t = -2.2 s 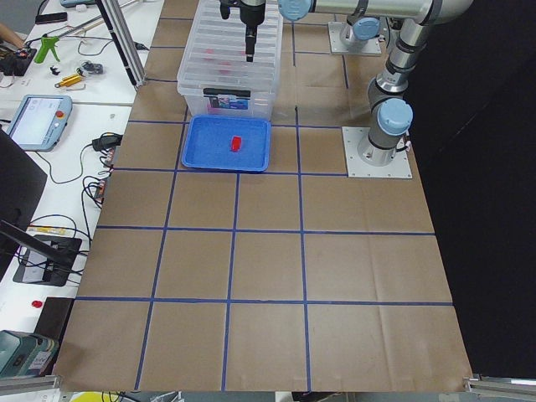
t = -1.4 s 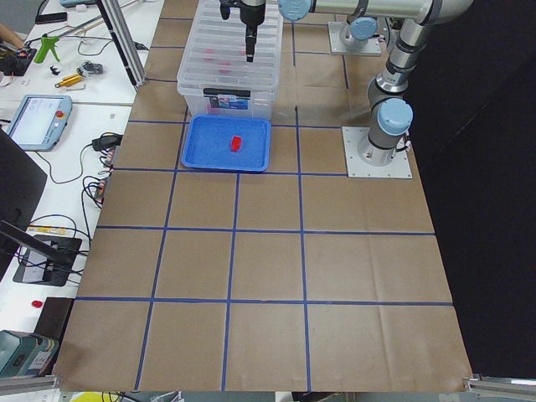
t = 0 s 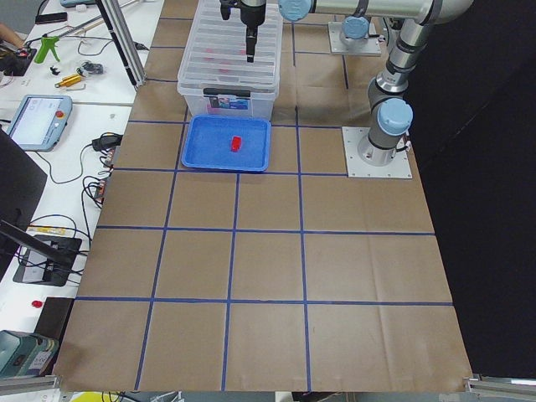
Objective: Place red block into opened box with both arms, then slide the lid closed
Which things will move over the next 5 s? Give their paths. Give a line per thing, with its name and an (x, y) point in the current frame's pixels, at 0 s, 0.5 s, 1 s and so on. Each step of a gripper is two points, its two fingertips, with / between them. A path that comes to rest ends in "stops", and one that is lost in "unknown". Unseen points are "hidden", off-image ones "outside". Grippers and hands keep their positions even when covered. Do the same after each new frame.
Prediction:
red block: (236, 144) (236, 144) (236, 144) (236, 144) (236, 144) (236, 144) (236, 144) (236, 144) (235, 141) (234, 136) (232, 131)
translucent ribbed box lid: (234, 34) (234, 28) (235, 22) (236, 18) (236, 14) stops
black two-finger gripper: (250, 62)/(251, 54) (248, 63)/(253, 51) (246, 64)/(255, 49) (239, 72)/(254, 62) (231, 80)/(253, 75) (224, 92)/(251, 91) (219, 117)/(245, 117) (219, 128)/(244, 128) (221, 132)/(243, 132) (223, 130)/(240, 130) (225, 128)/(238, 128)

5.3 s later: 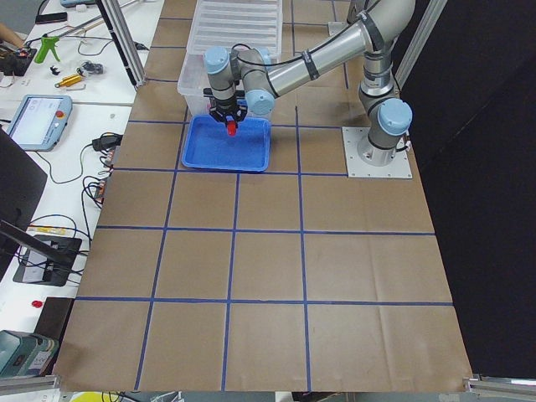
red block: (231, 128) (234, 93) (236, 82) (237, 85) (238, 88) hidden hidden hidden hidden hidden hidden
black two-finger gripper: (226, 126)/(237, 126) (229, 91)/(240, 91) (230, 81)/(242, 80) (231, 85)/(243, 84) (233, 88)/(244, 88) (231, 98)/(247, 97) (230, 83)/(251, 81) (230, 66)/(254, 62) (234, 59)/(252, 50) (239, 55)/(249, 40) (243, 56)/(247, 44)

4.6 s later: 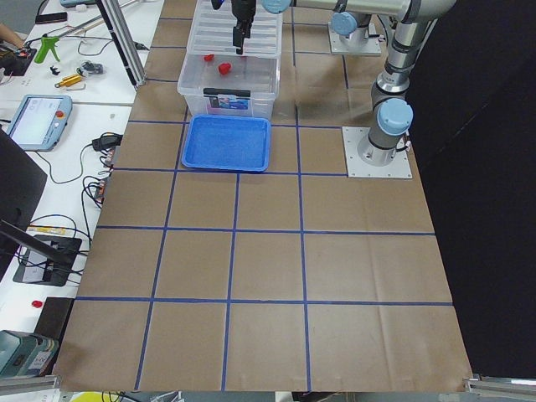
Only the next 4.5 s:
translucent ribbed box lid: (236, 11) (236, 12) (235, 17) (234, 23) (234, 30) (233, 35) stops
black two-finger gripper: (240, 54)/(248, 39) (244, 57)/(247, 45) (246, 58)/(247, 48) stops

